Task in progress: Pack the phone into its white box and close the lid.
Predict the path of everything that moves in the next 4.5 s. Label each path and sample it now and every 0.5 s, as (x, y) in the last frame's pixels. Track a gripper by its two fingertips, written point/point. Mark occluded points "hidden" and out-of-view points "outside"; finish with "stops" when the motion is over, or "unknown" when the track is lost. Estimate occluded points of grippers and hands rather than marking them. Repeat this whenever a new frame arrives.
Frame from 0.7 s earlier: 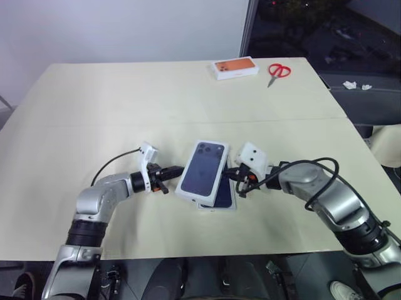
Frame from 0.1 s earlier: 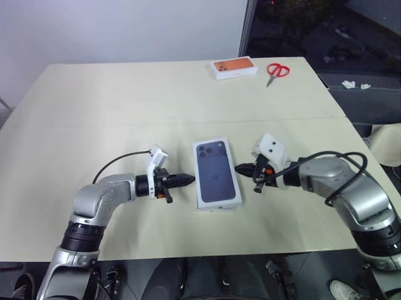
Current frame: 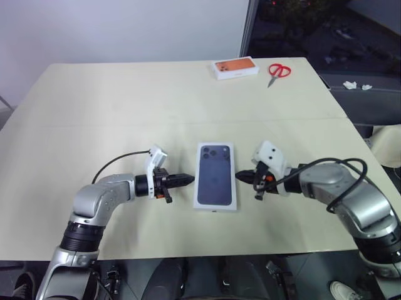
left gripper: (195, 178)/(194, 179) (195, 175)/(195, 177) (195, 172)/(195, 174) (191, 172)/(191, 174) (189, 172)/(189, 174) (193, 172)/(192, 174) (193, 165)/(192, 167) (196, 159)/(195, 161) (189, 162)/(191, 167) (151, 150)/(161, 162)
right gripper: (235, 174)/(236, 176) (234, 172)/(235, 173) (234, 169)/(234, 171) (229, 167)/(229, 169) (226, 166)/(227, 168) (230, 169)/(231, 171) (232, 163)/(233, 164) (231, 160)/(232, 162) (233, 166)/(232, 173) (250, 150)/(243, 169)

